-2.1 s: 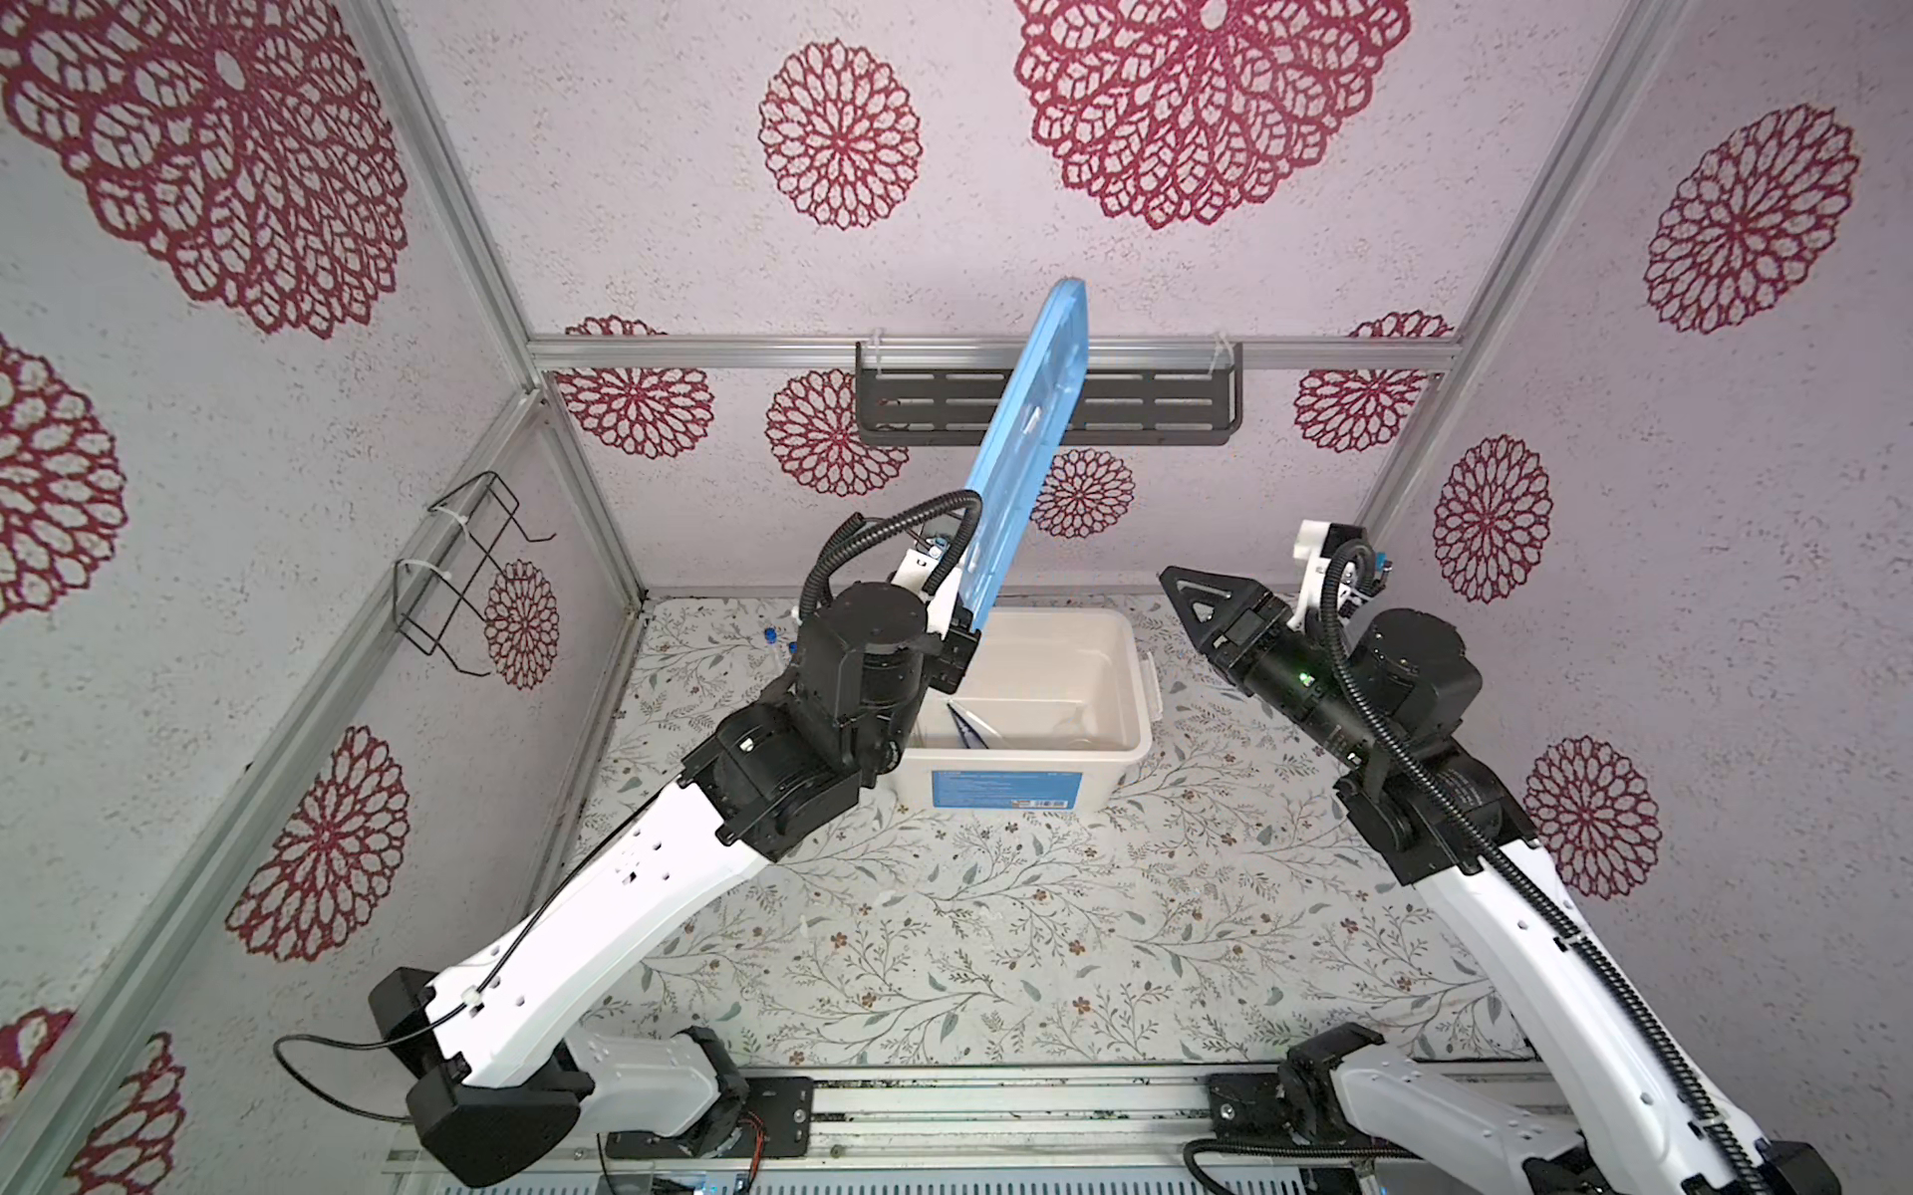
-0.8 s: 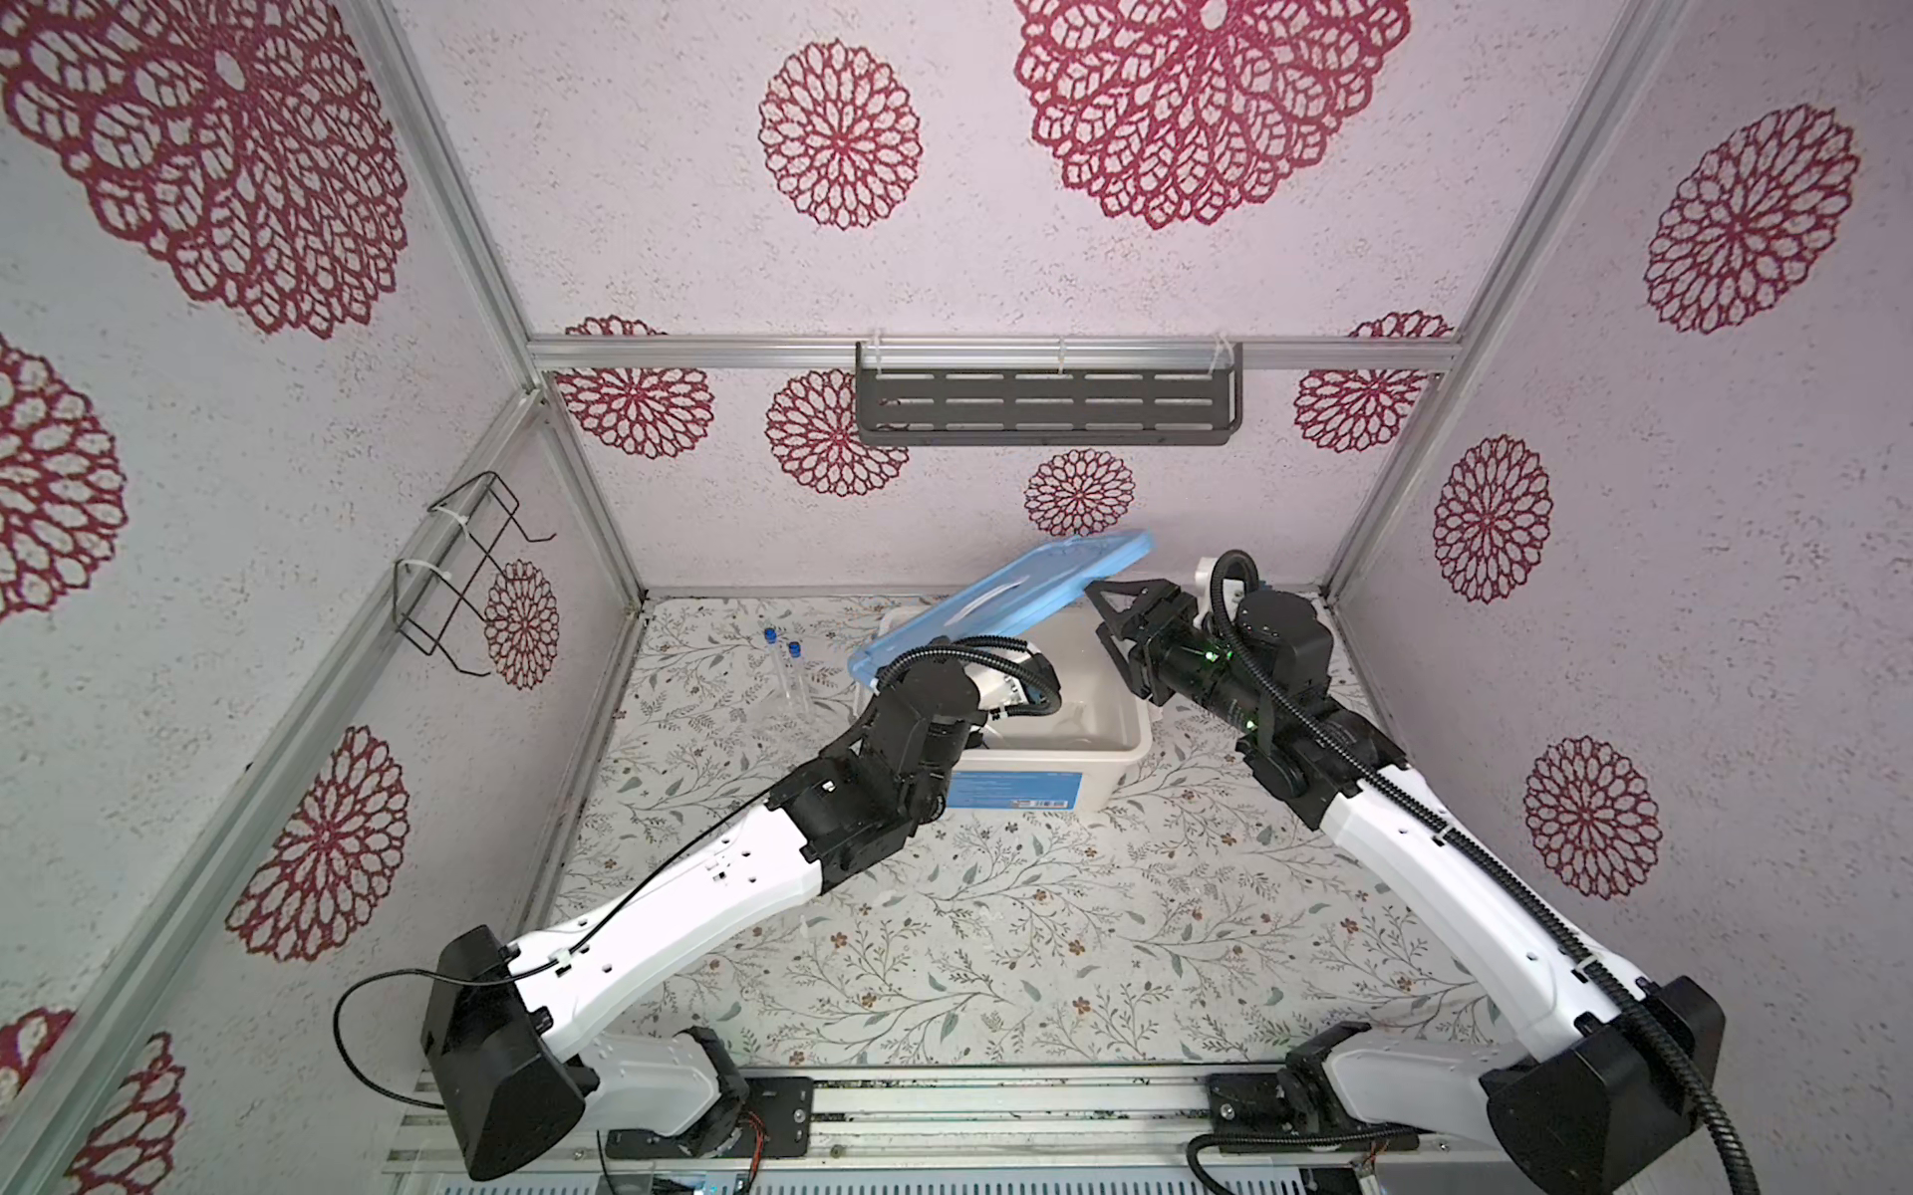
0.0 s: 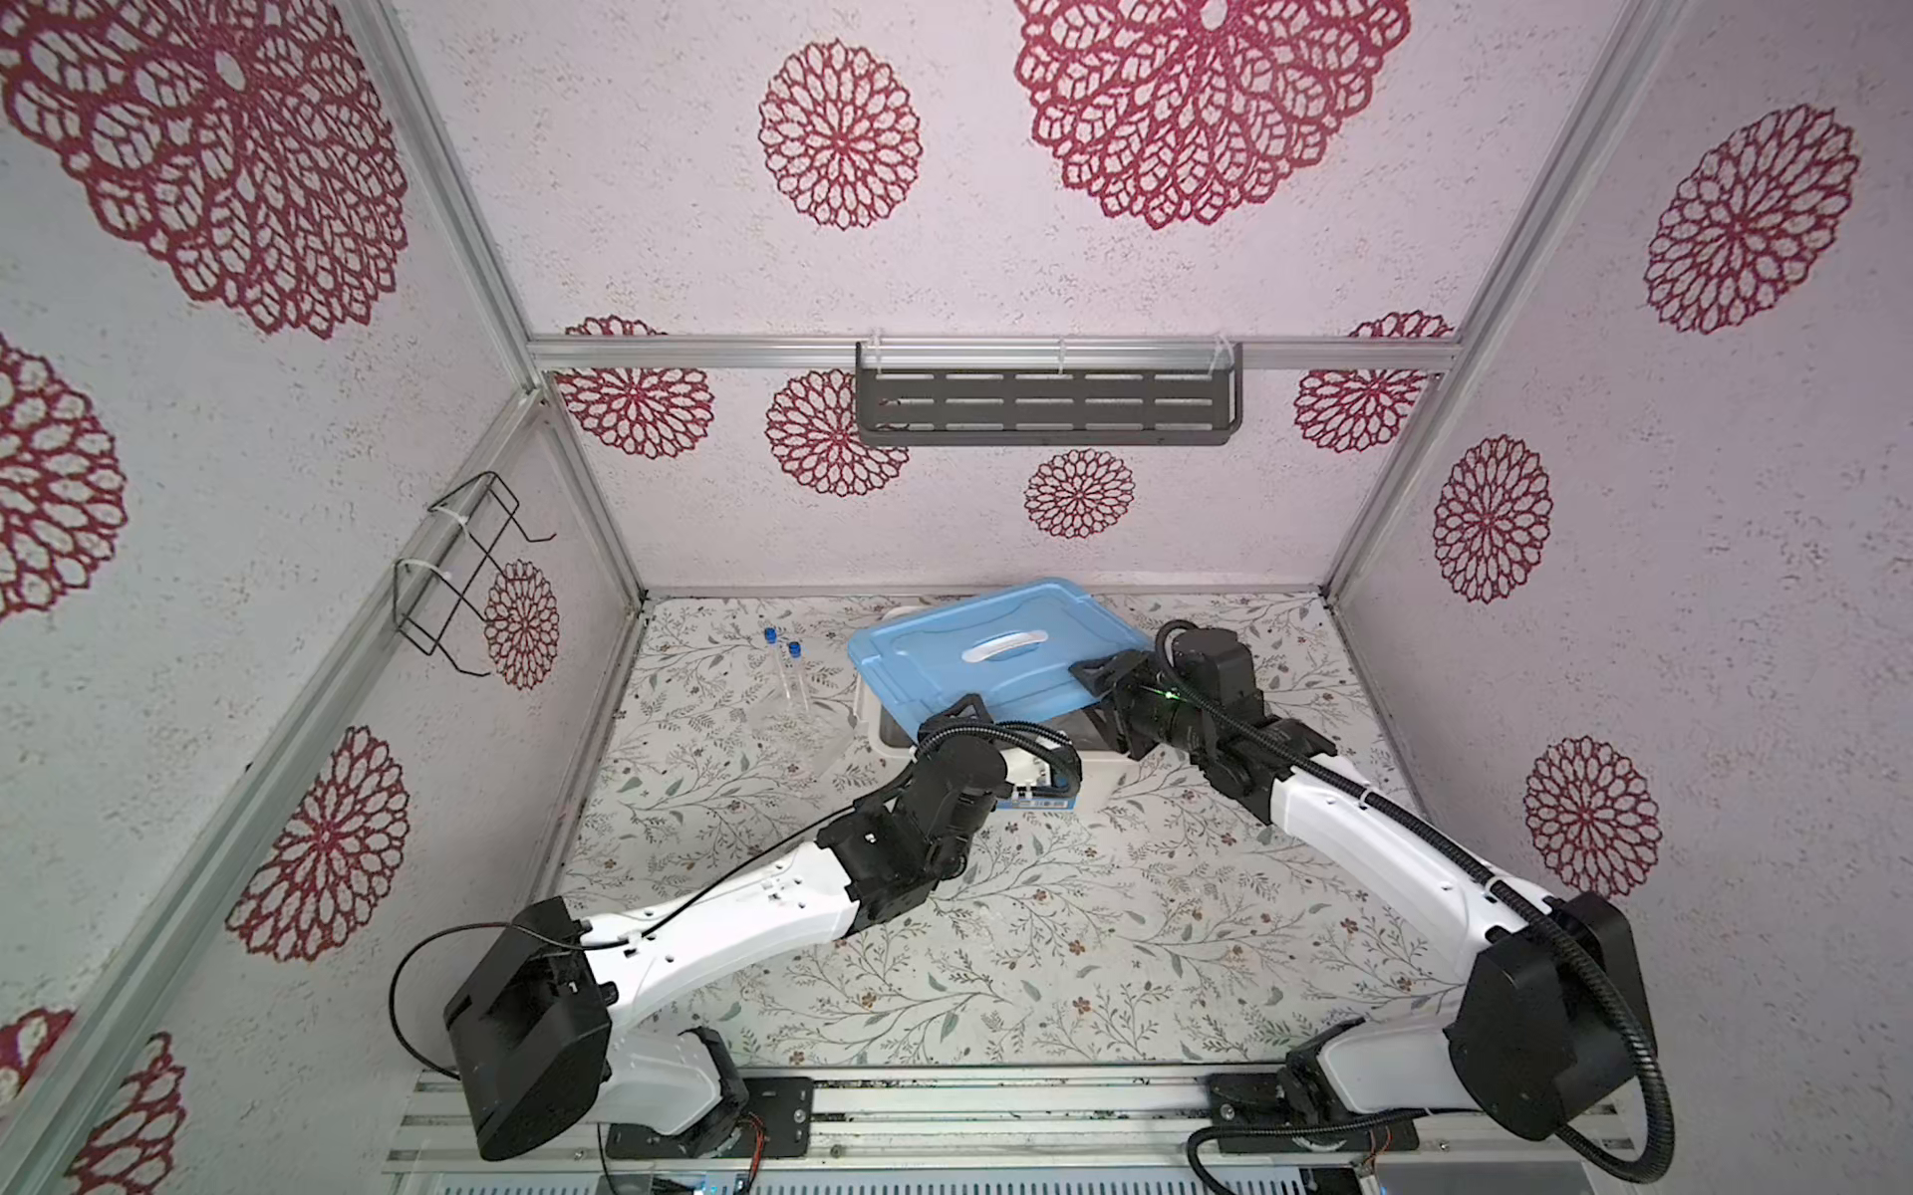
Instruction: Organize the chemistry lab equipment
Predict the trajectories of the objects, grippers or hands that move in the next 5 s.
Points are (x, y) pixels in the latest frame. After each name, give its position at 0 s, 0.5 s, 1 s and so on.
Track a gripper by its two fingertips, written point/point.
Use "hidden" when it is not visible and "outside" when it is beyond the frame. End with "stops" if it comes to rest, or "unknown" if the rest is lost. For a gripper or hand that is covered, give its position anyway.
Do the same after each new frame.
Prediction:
blue lid with white handle: (1001, 654) (1004, 675) (1004, 679) (1004, 683) (1004, 686) (1008, 693) (1015, 698) (1011, 694) (1003, 691) stops
robot's left gripper: (971, 695)/(975, 718) (966, 710)/(979, 783) (952, 741)/(981, 817) (953, 742)/(1019, 816) (846, 759)/(918, 773) (842, 750)/(886, 750) (837, 726)/(874, 725) (857, 717)/(892, 711) (847, 720)/(890, 711) (844, 695)/(886, 687) (835, 665)/(879, 659)
robot's right gripper: (1074, 666)/(1085, 700) (1083, 691)/(1096, 732) (1128, 689)/(1152, 734) (1142, 628)/(1183, 641) (1117, 647)/(1146, 650) (1127, 669)/(1149, 670) (1132, 690)/(1155, 694) (1139, 704)/(1155, 712) (1127, 691)/(1142, 700) (1114, 662)/(1146, 672) (1110, 621)/(1151, 632)

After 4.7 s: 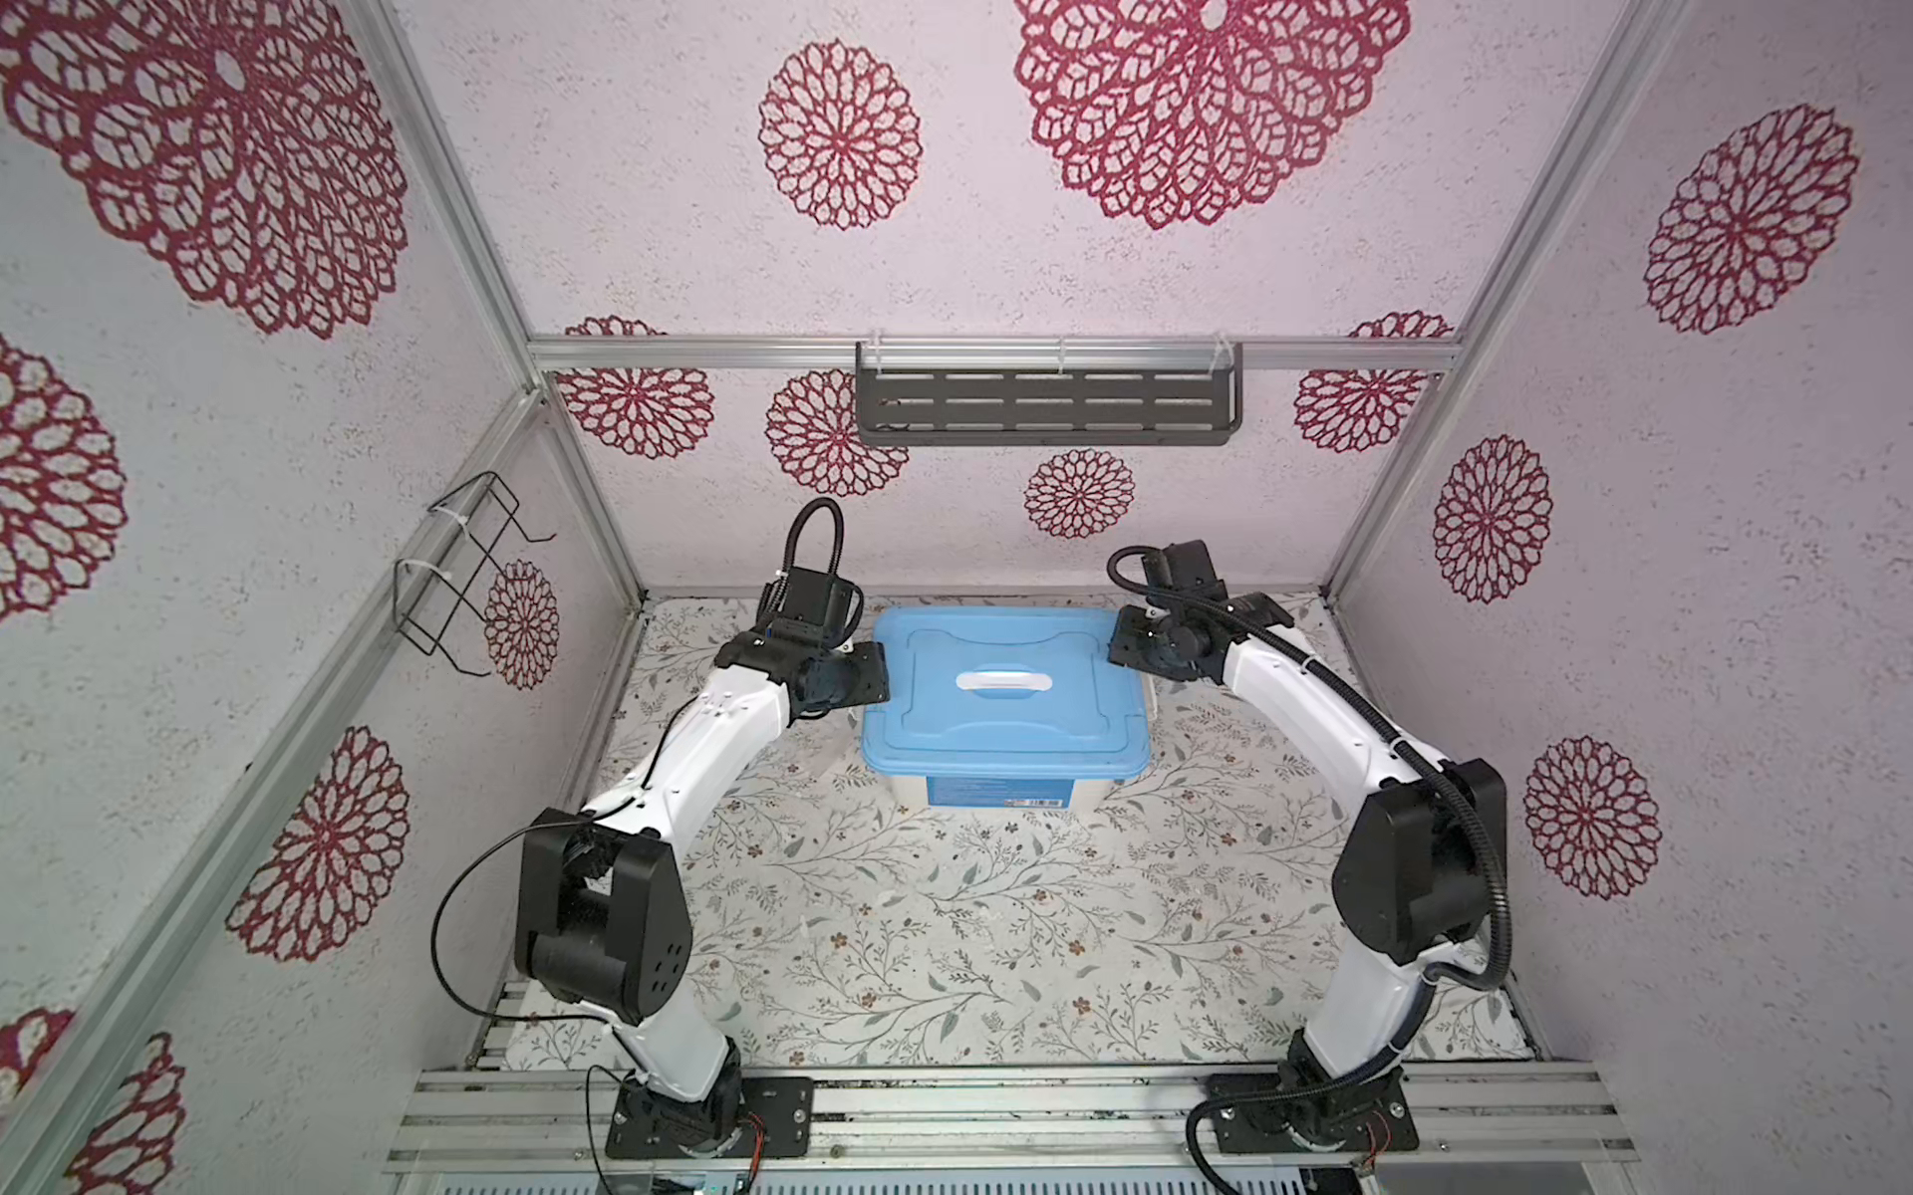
blue lid with white handle: (1001, 690) (1004, 675) (1019, 685) (1039, 692) (1062, 696) (1064, 696) (1066, 696) (1064, 696) stops
white storage bin: (1001, 708) (1004, 705) (1019, 713) (1038, 719) (1059, 723) (1063, 723) (1066, 723) (1064, 723) stops
robot's left gripper: (840, 682)/(882, 675) (829, 657)/(875, 650) (835, 672)/(881, 663) (877, 702)/(925, 694) (877, 714)/(936, 704) (886, 720)/(940, 702) (893, 717)/(942, 695) (883, 734)/(934, 708) (895, 745)/(943, 710) (902, 723)/(942, 690) (897, 721)/(929, 699)
robot's right gripper: (1115, 644)/(1151, 654) (1108, 617)/(1150, 627) (1115, 634)/(1157, 643) (1148, 668)/(1193, 676) (1157, 680)/(1200, 695) (1157, 678)/(1186, 689) (1172, 675)/(1198, 676) (1164, 676)/(1198, 676) (1155, 687)/(1203, 694) (1138, 685)/(1174, 698) (1136, 688)/(1172, 700)

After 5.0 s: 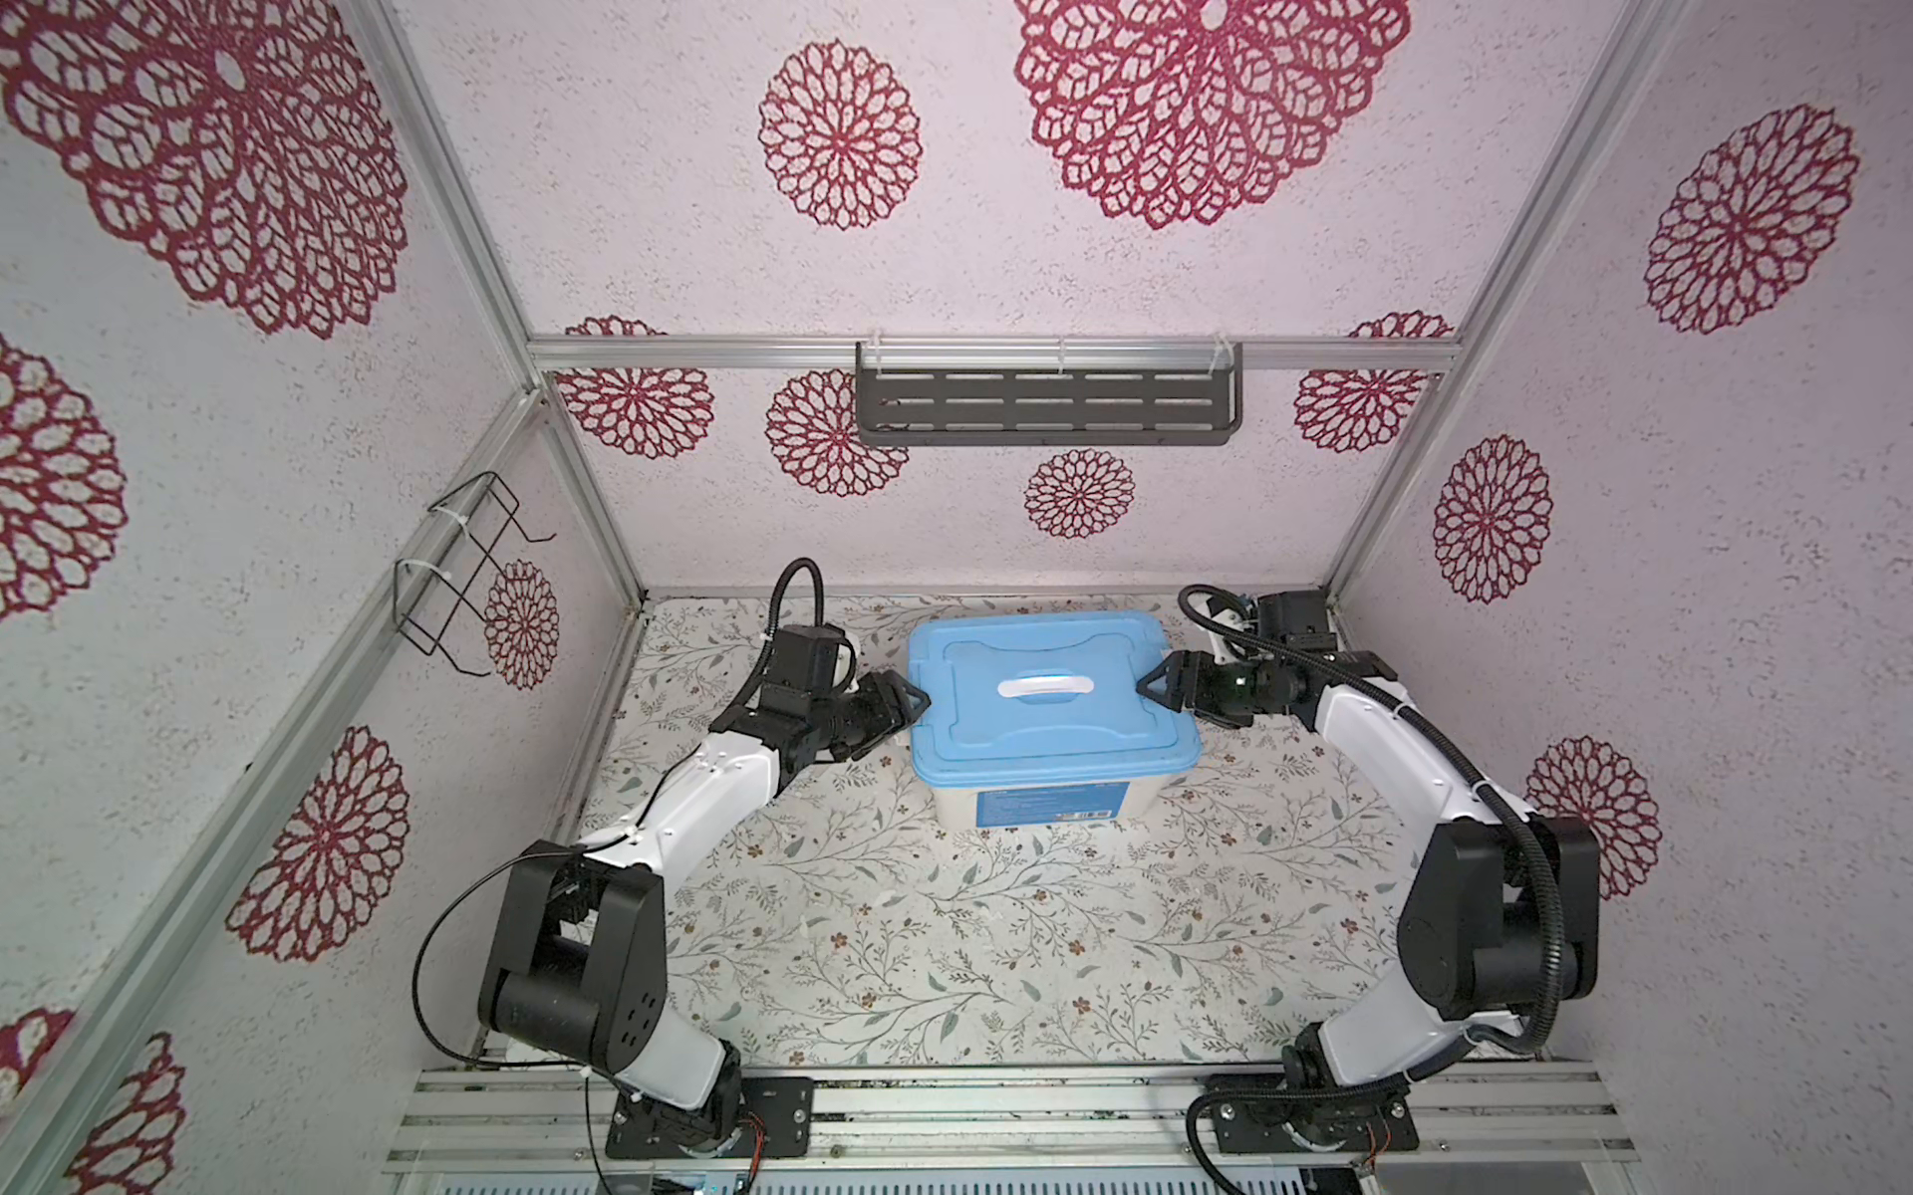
robot's left gripper: (897, 721)/(929, 699) (902, 706)/(924, 697) (894, 710)/(920, 700) (894, 701)/(930, 689) (802, 646)/(878, 633) (702, 746)/(787, 739) (647, 788)/(725, 763) (659, 754)/(735, 735) (674, 736)/(748, 726) stops
robot's right gripper: (1136, 688)/(1172, 700) (1133, 696)/(1170, 705) (1118, 691)/(1161, 694) (1119, 707)/(1174, 708) (1153, 653)/(1233, 658) (1232, 772)/(1313, 793) (1235, 786)/(1313, 799) (1217, 753)/(1289, 758) stops

